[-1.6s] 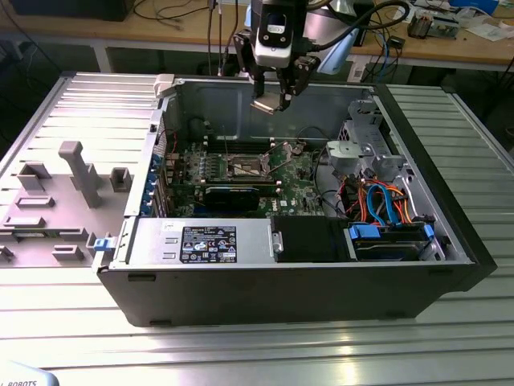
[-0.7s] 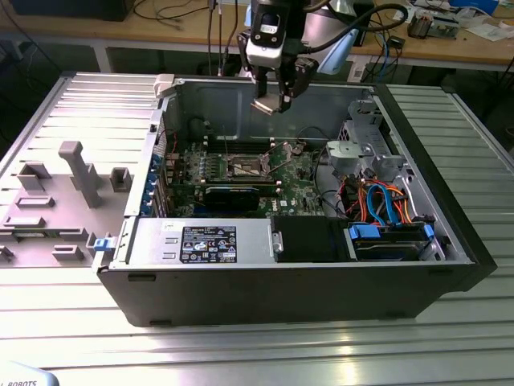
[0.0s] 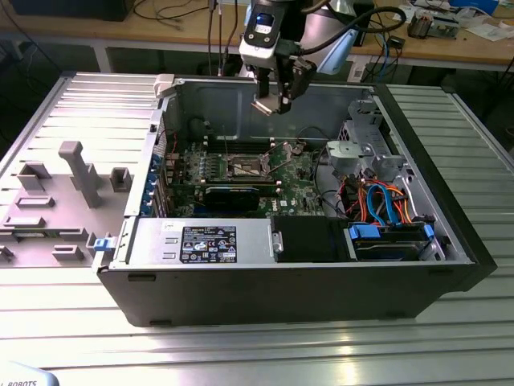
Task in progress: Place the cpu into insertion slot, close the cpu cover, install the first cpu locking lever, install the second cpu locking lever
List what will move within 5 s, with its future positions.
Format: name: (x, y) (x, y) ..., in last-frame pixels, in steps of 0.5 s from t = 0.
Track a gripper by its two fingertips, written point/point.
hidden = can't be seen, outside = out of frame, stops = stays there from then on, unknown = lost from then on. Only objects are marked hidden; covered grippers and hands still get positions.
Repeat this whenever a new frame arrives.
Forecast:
silver square CPU: (267, 104) (268, 104) (268, 105) (268, 106) (268, 107) (268, 109) (268, 111) (268, 113) stops
gripper: (282, 111)/(264, 98) (281, 112)/(265, 99) (281, 113)/(266, 99) (281, 114)/(267, 100) (280, 116)/(268, 101) (279, 119)/(269, 104) (278, 122)/(270, 106) (275, 123)/(269, 107) (274, 125)/(268, 109) stops

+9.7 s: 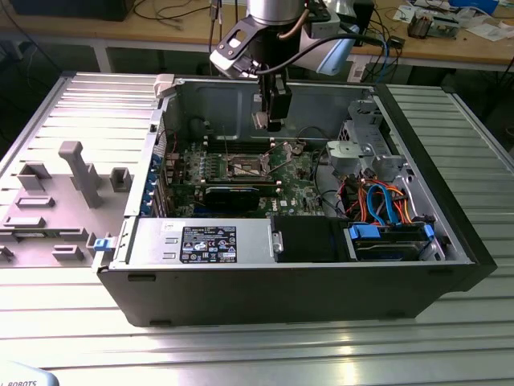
silver square CPU: (266, 120) (266, 120) (266, 121) (264, 126) (264, 127) (264, 127) (264, 128) (264, 128) (264, 128) (264, 131) (263, 134)
gripper: (273, 129)/(268, 114) (273, 129)/(268, 114) (273, 129)/(268, 114) (271, 136)/(267, 121) (270, 137)/(267, 121) (270, 137)/(267, 121) (270, 137)/(267, 122) (269, 137)/(267, 122) (269, 137)/(267, 122) (269, 137)/(267, 122) (268, 144)/(266, 128)

